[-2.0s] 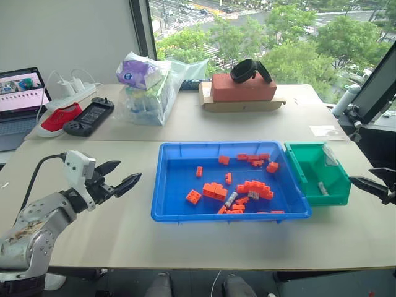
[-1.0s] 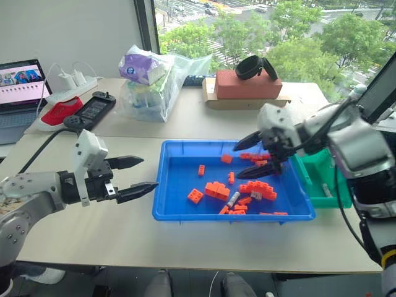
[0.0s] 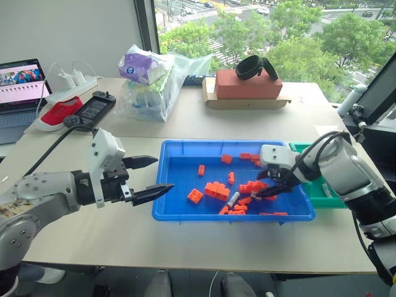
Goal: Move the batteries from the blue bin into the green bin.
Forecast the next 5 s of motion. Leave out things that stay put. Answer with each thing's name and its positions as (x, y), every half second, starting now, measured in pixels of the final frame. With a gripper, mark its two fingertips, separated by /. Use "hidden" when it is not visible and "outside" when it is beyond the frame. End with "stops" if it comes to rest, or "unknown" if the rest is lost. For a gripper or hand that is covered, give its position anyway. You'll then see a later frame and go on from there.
grey battery: (258, 194) (253, 191) (259, 191) (254, 190) (254, 190) (254, 191) (259, 181) (321, 149) (304, 171) hidden hidden
grey battery: (253, 192) (244, 189) (243, 190) (241, 189) (240, 189) (241, 189) stops
long orange brick assembly: (257, 189) (246, 163) (240, 161) (238, 172) stops
left gripper: (158, 160)/(174, 184) (159, 162)/(174, 189) (160, 166)/(175, 194) (164, 161)/(178, 188) (165, 163)/(178, 191) (167, 164)/(179, 193) (167, 165)/(179, 194) (171, 163)/(182, 192) (174, 171)/(184, 201) (171, 171)/(182, 201) (168, 171)/(180, 201)
right gripper: (256, 178)/(255, 195) (247, 154)/(243, 164) (249, 139)/(245, 160) (260, 175)/(264, 200) (255, 176)/(258, 200) (252, 179)/(254, 202) (257, 171)/(257, 190) (321, 141)/(314, 159) (317, 137)/(311, 161) (283, 153)/(279, 177) (243, 178)/(243, 202)

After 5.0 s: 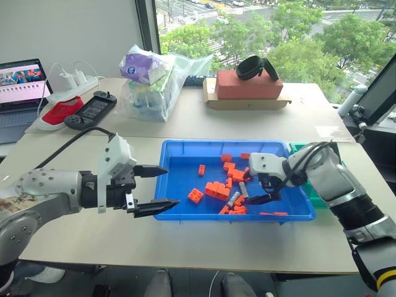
grey battery: (244, 190) (244, 191) (244, 192) (289, 162) (320, 153) (314, 168) hidden hidden hidden hidden hidden
chunky orange brick assembly: (217, 191) (217, 191) (217, 191) (216, 191) (214, 191) (215, 191) (215, 191) (216, 191) (216, 190) (218, 170) (252, 162)
right gripper: (243, 178)/(243, 202) (242, 180)/(242, 203) (242, 183)/(243, 204) (289, 152)/(285, 172) (321, 144)/(315, 162) (309, 155)/(304, 173) (281, 131)/(283, 155) (222, 178)/(224, 204) (213, 178)/(212, 200) (220, 161)/(216, 175) (249, 153)/(246, 169)

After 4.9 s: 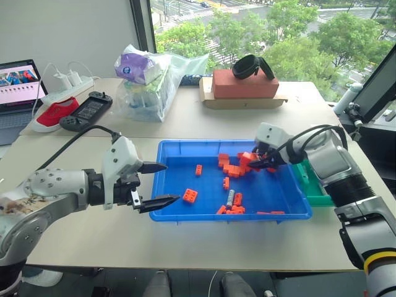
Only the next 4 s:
grey battery: (230, 198) (231, 198) (233, 198) (235, 197) (238, 199) (237, 194) (243, 173) (296, 146) (316, 175)
chunky orange brick assembly: (251, 161) (259, 165) (259, 165) (260, 166) (261, 166) (261, 167) (262, 169) (259, 169) (257, 168)
small orange brick: (238, 199) (238, 199) (240, 201) (242, 202) (245, 201) (251, 200) (253, 199) (251, 198) (250, 198)
left gripper: (168, 167)/(180, 197) (168, 168)/(180, 197) (168, 168)/(180, 197) (168, 168)/(181, 197) (167, 168)/(180, 197) (167, 168)/(180, 197) (166, 168)/(180, 197) (165, 167)/(179, 195) (158, 154)/(174, 179)
right gripper: (252, 152)/(247, 165) (239, 158)/(239, 186) (237, 167)/(235, 192) (235, 176)/(231, 199) (236, 187)/(232, 210) (239, 188)/(237, 198) (247, 169)/(245, 177) (299, 145)/(295, 150) (323, 142)/(311, 158)

